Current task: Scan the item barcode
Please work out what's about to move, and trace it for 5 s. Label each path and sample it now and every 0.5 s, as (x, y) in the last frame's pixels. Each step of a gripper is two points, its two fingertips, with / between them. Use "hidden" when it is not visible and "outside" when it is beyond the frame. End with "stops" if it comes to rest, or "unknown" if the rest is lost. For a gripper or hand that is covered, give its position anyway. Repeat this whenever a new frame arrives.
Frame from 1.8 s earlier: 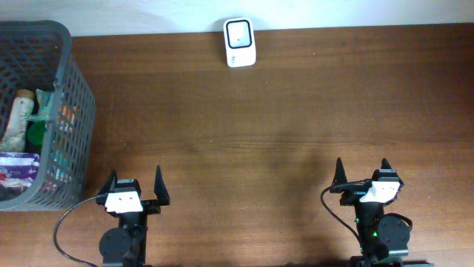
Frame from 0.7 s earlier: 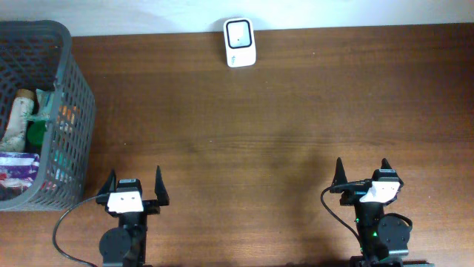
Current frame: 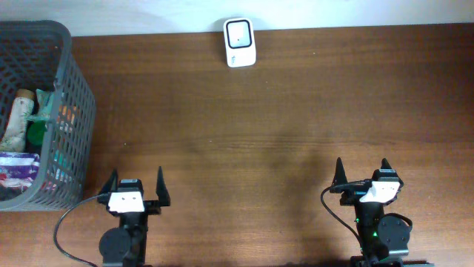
purple and red packet: (18, 171) (18, 171) (18, 171) (18, 171) (18, 171) (18, 171) (18, 171) (18, 171) (18, 171) (19, 166) (14, 143)
robot's left gripper: (118, 170)/(159, 168) (145, 159)/(185, 175) (131, 144)/(178, 164) (117, 107)/(166, 125) (97, 59)/(147, 60) outside/(31, 55) outside/(14, 99) outside/(19, 134) outside/(21, 142) (25, 176)/(37, 158) (4, 138)/(5, 136)

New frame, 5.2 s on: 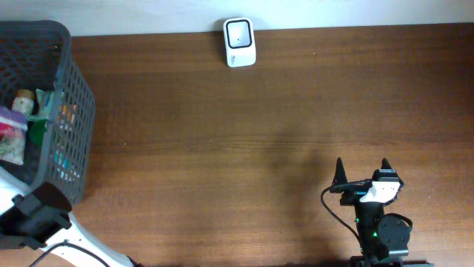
purple and red packet: (7, 122) (22, 59) (213, 68) (223, 88) (233, 109) (236, 113) (236, 113) (245, 119) (269, 120) stops
robot's left gripper: outside (13, 44)/(14, 42) (218, 63)/(220, 63) (242, 106)/(245, 107) (235, 101)/(269, 109) (197, 53)/(197, 53) (217, 103)/(217, 103) (255, 109)/(255, 109) (251, 65)/(284, 67) (71, 54)/(110, 30) outside/(16, 86)

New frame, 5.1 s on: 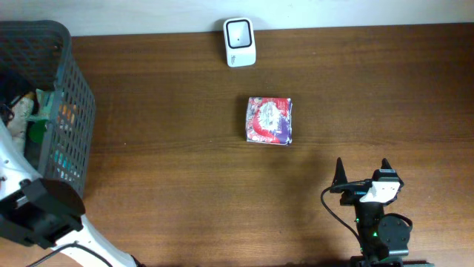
small teal tissue pack: (61, 159) (61, 159) (61, 159) (62, 161) (70, 127) (82, 69) (190, 91) (223, 107) (231, 116) (238, 124) (238, 124)
robot's left gripper: outside/(23, 95) (16, 148)/(48, 118) (26, 169)/(55, 139) (59, 179)/(77, 159) (49, 145)/(51, 143) (28, 63)/(31, 60) (207, 81)/(210, 81) (231, 113)/(233, 113) (205, 94)/(239, 91) outside/(29, 44) outside

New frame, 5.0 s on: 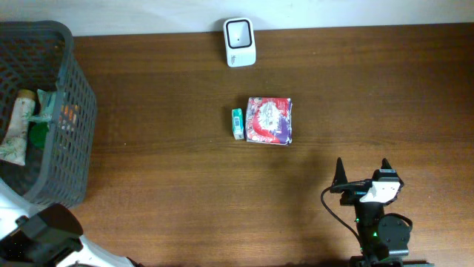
robot's left gripper: outside outside/(13, 97) outside/(20, 85) (46, 110)/(54, 106) (58, 128)/(58, 128) (47, 137)/(66, 125) (60, 129)/(79, 118) (63, 123)/(78, 114) (75, 122)/(75, 122) (41, 99)/(41, 99) (68, 135)/(68, 135)

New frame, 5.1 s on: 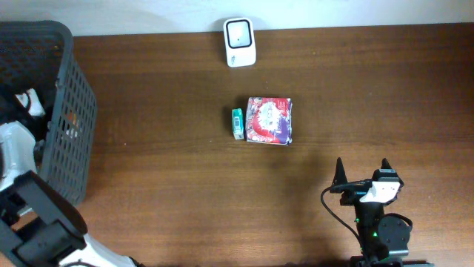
small orange tissue pack: (73, 125) (78, 129) (78, 129) (78, 130) (77, 131) (76, 126) (47, 85) (37, 43) (168, 76) (214, 117) (217, 128)
mint green pouch: hidden (58, 125) (58, 125) (62, 113) (66, 108) (66, 108) (62, 111) (58, 114) stops
robot's left gripper: (64, 125)/(65, 124) (41, 116)/(56, 106) (42, 132)/(57, 122) (61, 137)/(75, 129) (58, 124)/(58, 124) (73, 135)/(73, 135) (20, 75)/(20, 75) (31, 26)/(31, 26) (176, 63)/(176, 63) (213, 116)/(213, 116) (177, 81)/(197, 77)

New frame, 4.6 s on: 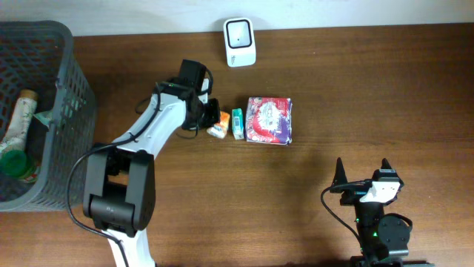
mint green pouch: (58, 114) (58, 114) (58, 114) (58, 114) (64, 115) (68, 116) (70, 117) (66, 104) (61, 83) (55, 62) (144, 65)
robot's left gripper: (213, 122)/(216, 121) (162, 59)/(188, 55) outside/(18, 51) (3, 106)/(31, 84) (39, 129)/(54, 109) (51, 134)/(67, 117) (51, 121)/(72, 106) (73, 119)/(73, 119) (16, 96)/(16, 96) (55, 63)/(55, 63) (174, 79)/(174, 79)

